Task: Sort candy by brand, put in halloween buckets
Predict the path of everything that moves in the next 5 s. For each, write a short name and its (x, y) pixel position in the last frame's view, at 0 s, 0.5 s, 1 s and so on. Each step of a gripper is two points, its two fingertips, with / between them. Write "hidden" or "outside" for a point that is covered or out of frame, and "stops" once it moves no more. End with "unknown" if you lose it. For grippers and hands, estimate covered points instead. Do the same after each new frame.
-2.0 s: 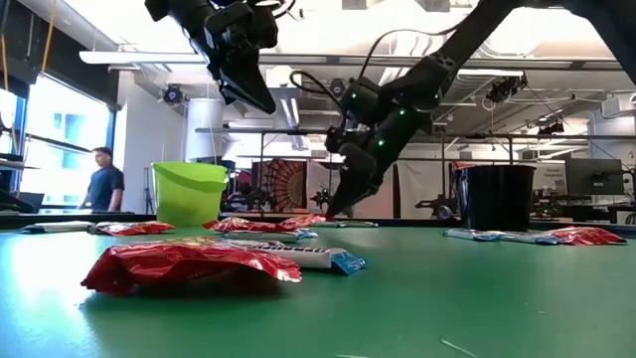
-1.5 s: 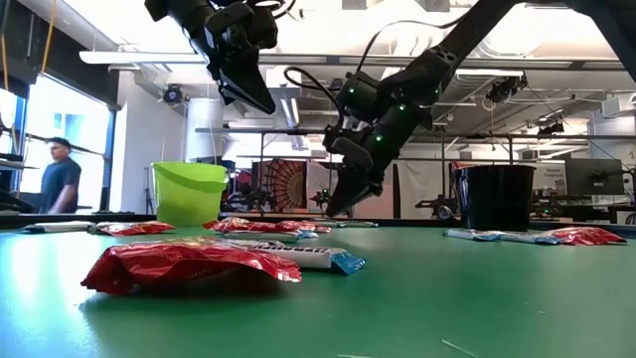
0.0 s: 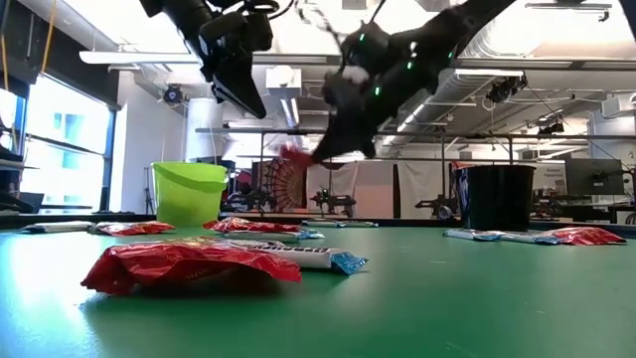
red Skittles packet: (296, 157) (294, 117) (290, 105) (286, 102) (288, 103) (283, 89) (272, 74) (259, 77) (219, 101) (188, 137) (183, 159)
robot's left gripper: (263, 116)/(263, 115) (288, 81)/(288, 87) (283, 81)/(281, 90) (282, 76)/(279, 86) (281, 75)/(278, 86) (280, 75)/(277, 86) (280, 78)/(278, 83) (270, 79)/(269, 81) (215, 102)/(215, 103) (182, 144)/(184, 144) (187, 161)/(188, 161)
robot's right gripper: (312, 163)/(312, 163) (314, 121)/(314, 121) (310, 107)/(310, 107) (310, 109)/(310, 109) (307, 104)/(307, 104) (301, 88)/(301, 88) (297, 79)/(297, 79) (300, 67)/(305, 87) (320, 58)/(325, 80) stops

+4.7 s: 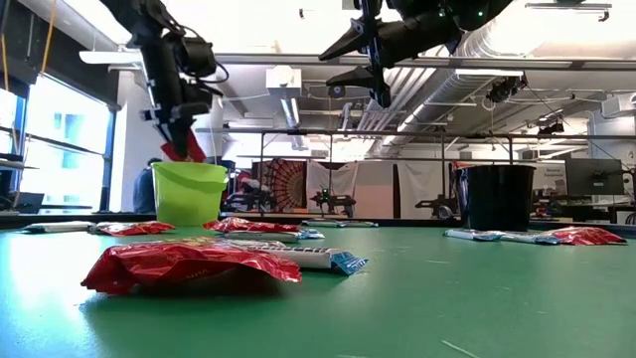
red Skittles packet: (183, 150) (183, 164) hidden hidden hidden hidden hidden hidden hidden hidden hidden
red Skittles packet: (236, 226) (236, 226) (236, 226) (236, 226) (236, 226) (236, 226) (236, 226) (236, 225) (238, 211) (242, 183) (239, 157)
robot's left gripper: (183, 155)/(184, 155) (183, 170)/(185, 170) (193, 145)/(200, 145) (217, 107)/(217, 106) (238, 103)/(237, 102) (250, 128)/(244, 125) (221, 164)/(215, 162) (222, 206)/(211, 210) (216, 231)/(208, 236) (221, 217)/(221, 217) (223, 154)/(223, 154)
robot's right gripper: (320, 61)/(326, 82) (322, 70)/(328, 90) (321, 70)/(327, 89) (324, 78)/(324, 80) (322, 76)/(323, 77) (333, 90)/(333, 90) (333, 106)/(333, 106) (336, 96)/(336, 96) stops

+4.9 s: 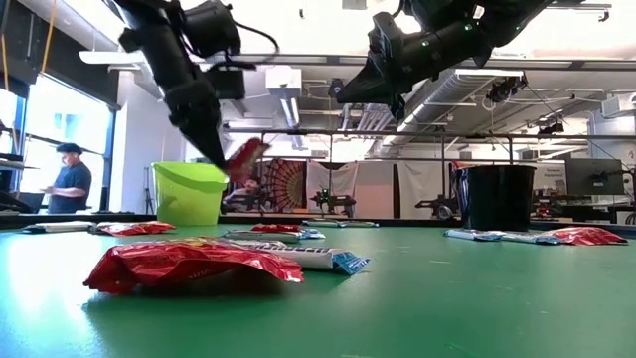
red Skittles packet: (245, 160) (211, 145) (191, 135) hidden hidden hidden hidden hidden hidden hidden hidden
red Skittles packet: hidden hidden hidden hidden hidden hidden hidden hidden hidden (558, 183) (390, 80)
robot's left gripper: (224, 167)/(224, 167) (194, 118)/(194, 118) (175, 156)/(175, 156) (182, 154)/(186, 154) (223, 90)/(228, 86) (249, 54)/(251, 45) (252, 49)/(253, 40) stops
robot's right gripper: (337, 100)/(337, 100) (337, 100)/(337, 100) (337, 100)/(337, 100) (337, 93)/(337, 97) (403, 109)/(407, 126) (495, 139)/(504, 156) outside outside outside (559, 166)/(559, 166) (383, 72)/(383, 72)

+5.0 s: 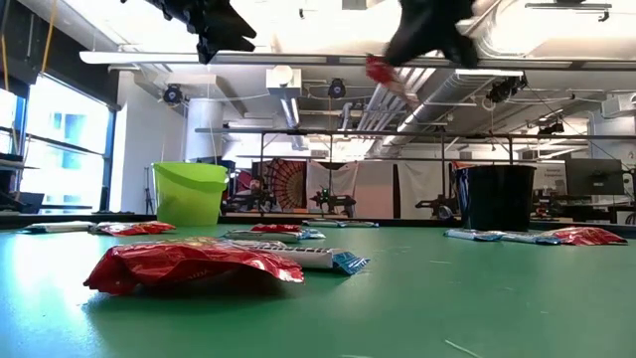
red Skittles packet: (390, 80) (355, 61) (321, 43) (317, 35) (316, 24) (318, 25) (268, 79) (218, 133) hidden hidden hidden
robot's left gripper: (254, 48)/(256, 38) (274, 35)/(274, 34) (283, 36)/(289, 17) (302, 34)/(310, 12) (308, 25)/(310, 20) (307, 26)/(307, 26) (255, 60)/(255, 60) (188, 130)/(188, 130) (204, 159)/(204, 159) (201, 138)/(209, 135) (218, 82)/(223, 74)
robot's right gripper: (383, 72)/(383, 72) (333, 46)/(333, 46) (330, 32)/(330, 32) (327, 24)/(327, 24) (324, 16)/(324, 16) (322, 14)/(325, 19) (321, 18)/(330, 34) (322, 20)/(331, 36) (322, 21)/(331, 36) (319, 22)/(326, 40) (327, 49)/(330, 55)

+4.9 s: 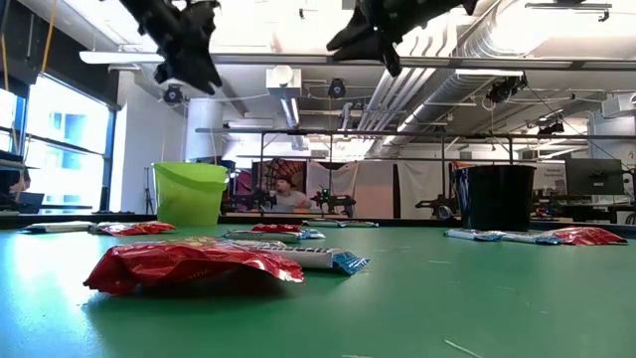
red Skittles packet: (275, 230) (275, 230) (275, 230) (275, 230) (275, 230) (275, 230) (277, 229) (273, 192) (235, 127) (192, 145) hidden
robot's left gripper: (214, 92)/(220, 85) (219, 49)/(216, 36) (232, 123)/(226, 120) (235, 167)/(226, 169) (241, 202)/(230, 209) (247, 232)/(234, 241) (246, 236)/(246, 236) (262, 172)/(262, 172) (227, 112)/(227, 112) (190, 130)/(190, 130) (197, 156)/(197, 156)
robot's right gripper: (328, 49)/(331, 57) (332, 53)/(338, 65) (331, 43)/(339, 59) (343, 57)/(350, 70) (344, 64)/(351, 76) stops

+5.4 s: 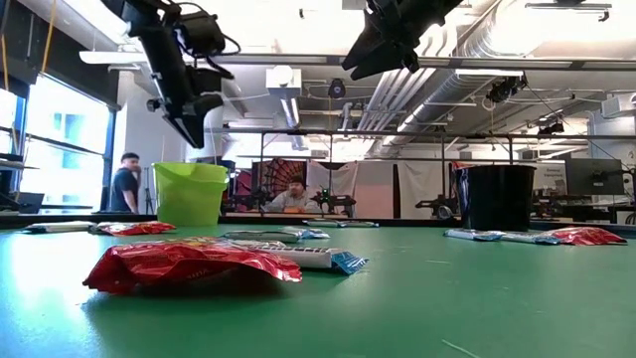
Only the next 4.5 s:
robot's left gripper: (197, 145)/(201, 145) (208, 110)/(212, 108) (209, 68)/(209, 66) (166, 70)/(166, 70) (167, 110)/(163, 105) (129, 177)/(127, 175) (120, 190)/(128, 184) (111, 214)/(122, 216) (103, 223)/(114, 230) (99, 227)/(109, 233)
robot's right gripper: (344, 69)/(352, 78) (349, 83)/(356, 90) (354, 118)/(355, 119) stops

